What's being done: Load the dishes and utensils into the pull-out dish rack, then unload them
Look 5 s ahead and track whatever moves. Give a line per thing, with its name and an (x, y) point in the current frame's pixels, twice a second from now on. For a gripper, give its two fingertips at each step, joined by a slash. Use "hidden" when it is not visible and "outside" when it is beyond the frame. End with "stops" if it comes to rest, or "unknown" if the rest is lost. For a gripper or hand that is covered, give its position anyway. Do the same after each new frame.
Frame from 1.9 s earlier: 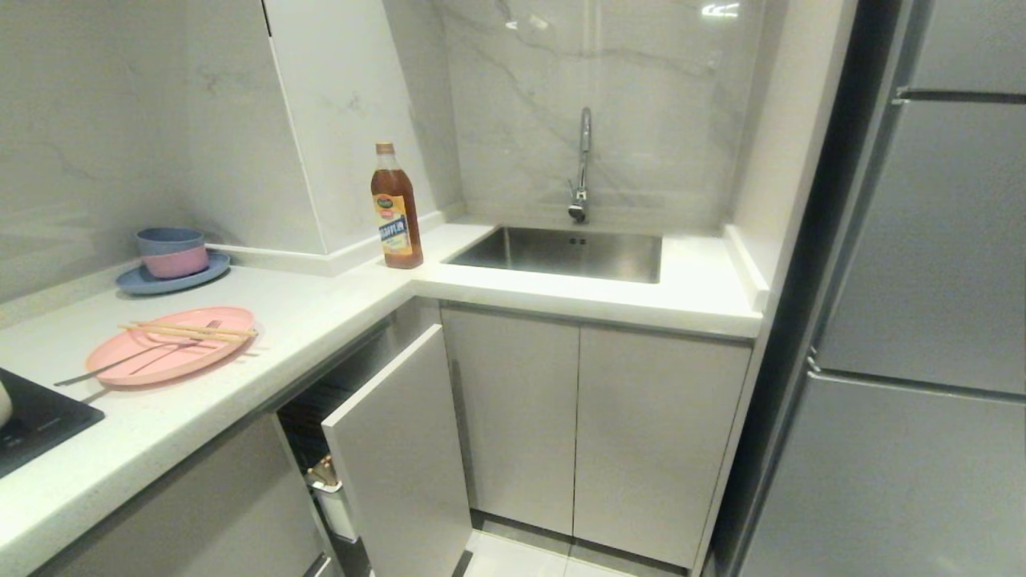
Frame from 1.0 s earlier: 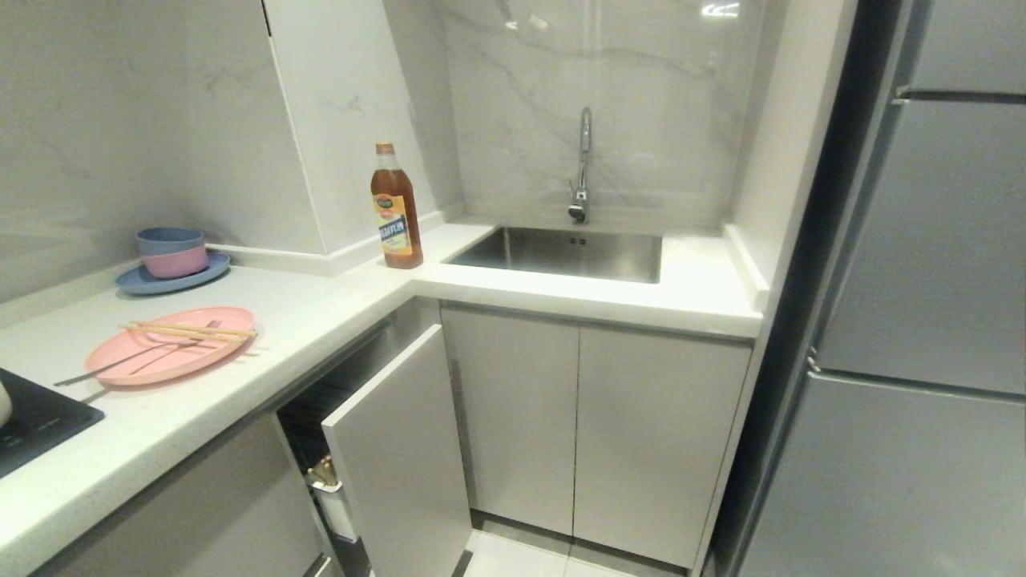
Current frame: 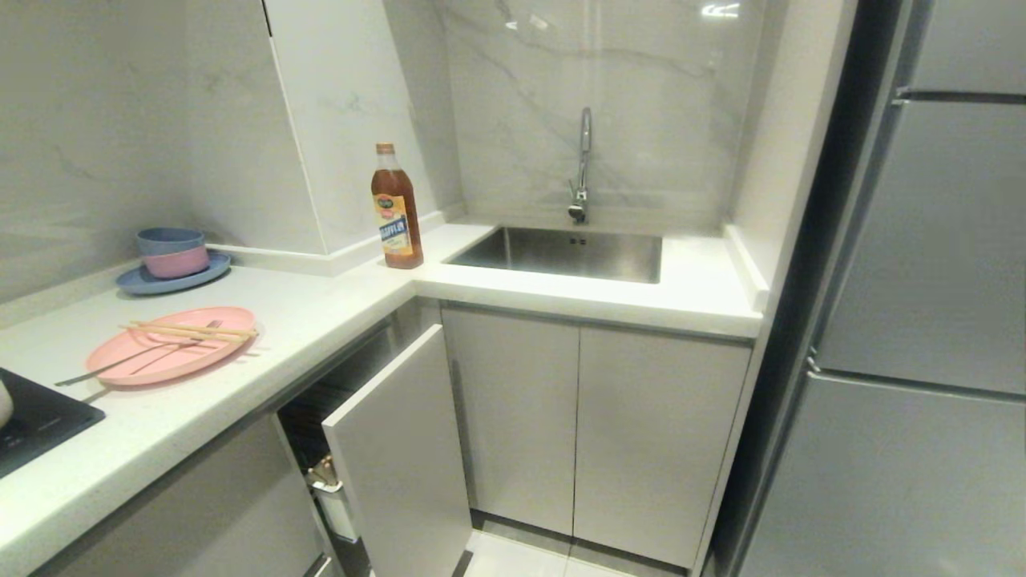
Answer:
pull-out dish rack with gray front: (356, 458) (356, 458) (356, 458) (356, 458) (356, 458) (356, 458) (356, 458) (364, 460) (385, 465) (405, 470) (426, 474)
robot's left gripper: outside outside/(1, 87) (260, 230)/(261, 230) (306, 305)/(307, 305) (340, 344)/(342, 344) (351, 365)/(352, 365) (358, 380)/(359, 380) (370, 391)/(371, 391) (400, 409)/(401, 409) (432, 416)/(433, 417) (454, 436)/(455, 436)

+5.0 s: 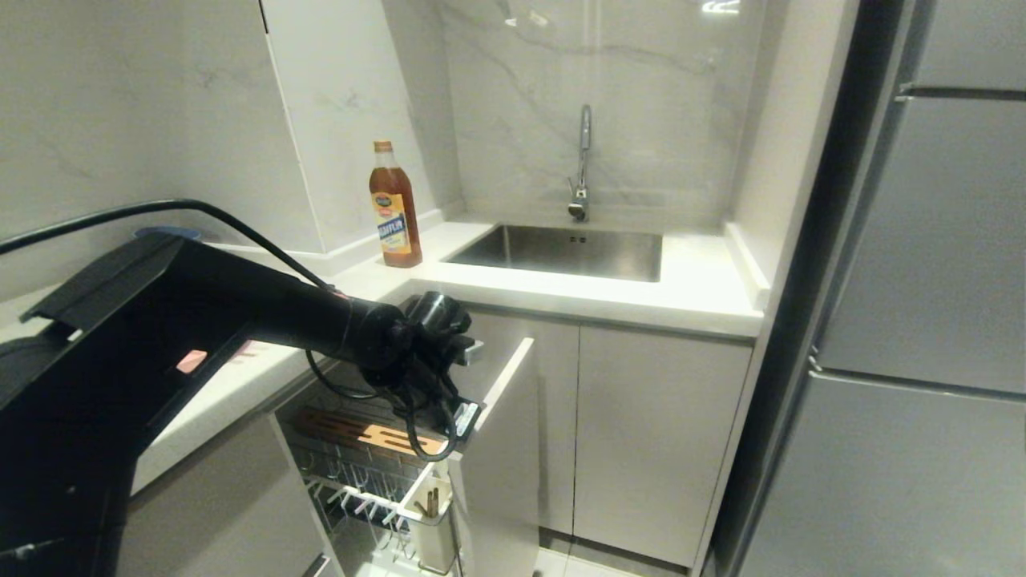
pull-out dish rack with gray front: (426, 474) (442, 478) (460, 482) stops
robot's left gripper: (454, 436)/(455, 436) (486, 459)/(487, 459) (518, 470)/(519, 470) (504, 456)/(505, 456) (461, 403)/(462, 403) (339, 251)/(341, 251) outside outside outside outside outside

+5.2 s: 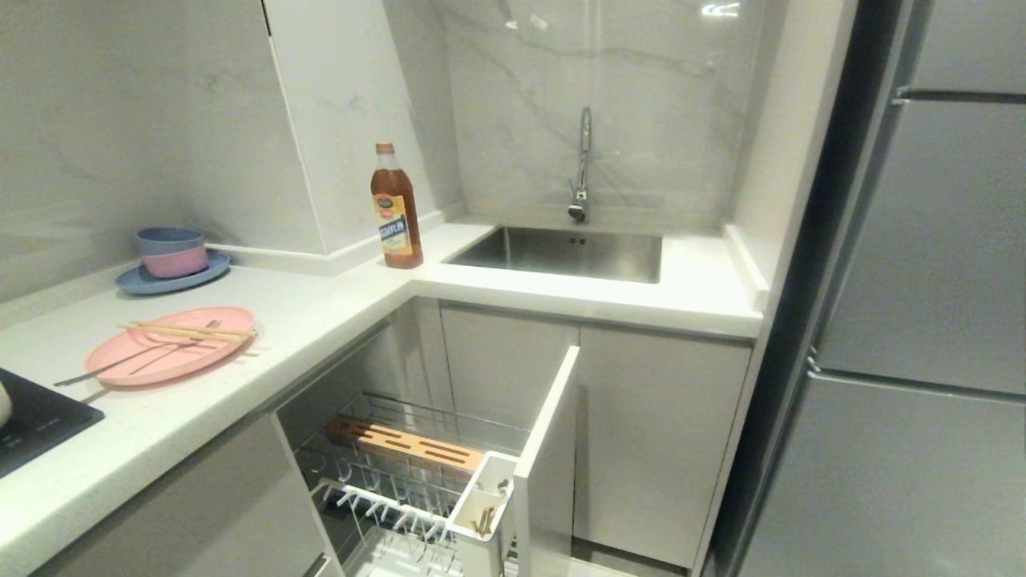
pull-out dish rack with gray front: (460, 482) (459, 480) (455, 468) (455, 467) (455, 466) (452, 458) (444, 444) (433, 429) (419, 417) (402, 408) (388, 403)
pair of wooden chopsticks: (189, 332) (186, 326) (172, 295) (170, 294) (168, 292) (148, 284) (95, 267) (31, 252) hidden hidden hidden

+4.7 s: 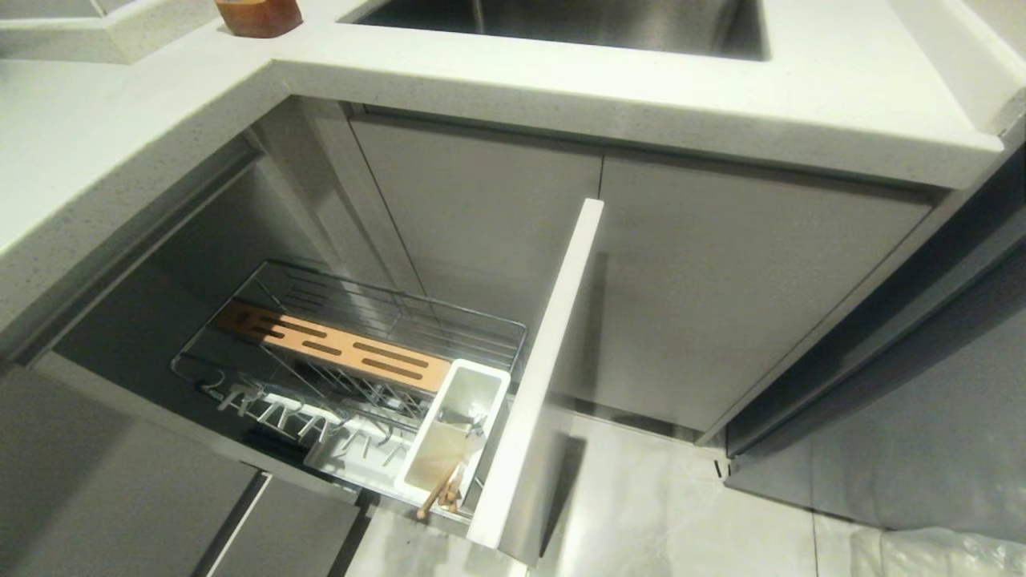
pull-out dish rack with gray front: (396, 406) (384, 402) (375, 399) stops

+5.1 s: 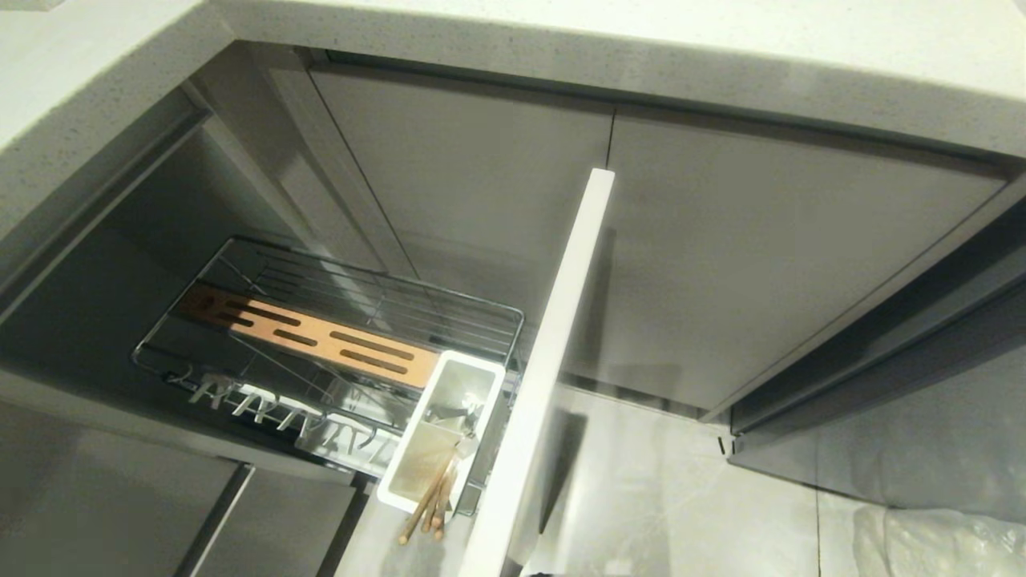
pair of wooden chopsticks: hidden hidden hidden hidden hidden (106, 367) (129, 491) (180, 516) (277, 489) (344, 474) (382, 465)
robot's left gripper: outside outside outside outside outside outside outside outside (299, 529)/(317, 523) (360, 510)/(377, 504) (386, 501)/(401, 496)

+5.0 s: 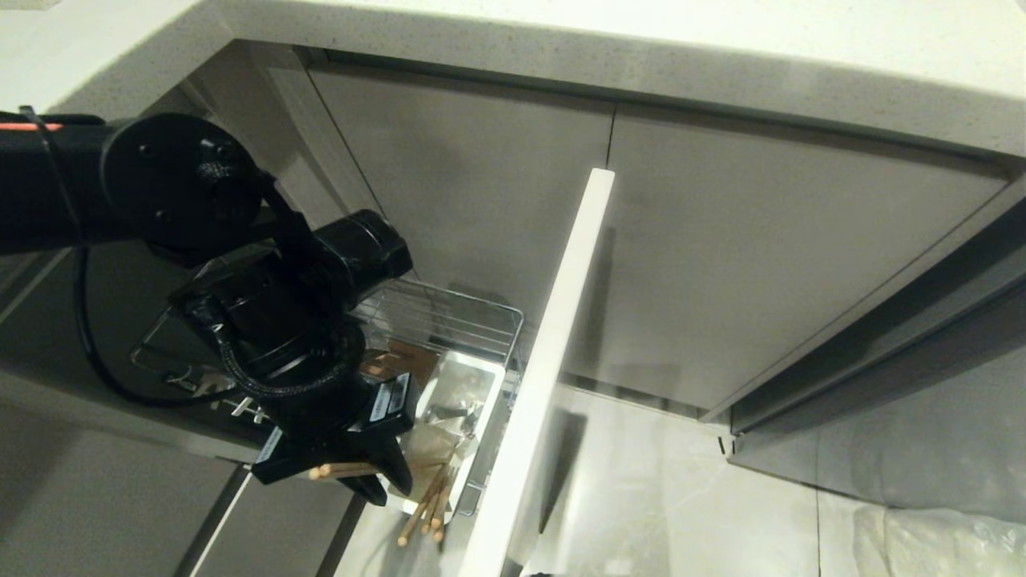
pair of wooden chopsticks: (382, 465) (398, 464) (407, 469) (420, 498) stops
robot's left gripper: (386, 501)/(401, 496) (400, 500)/(415, 495) (405, 503)/(420, 498) (373, 510)/(441, 485) (330, 480)/(429, 439) (273, 364)/(279, 361) outside outside stops

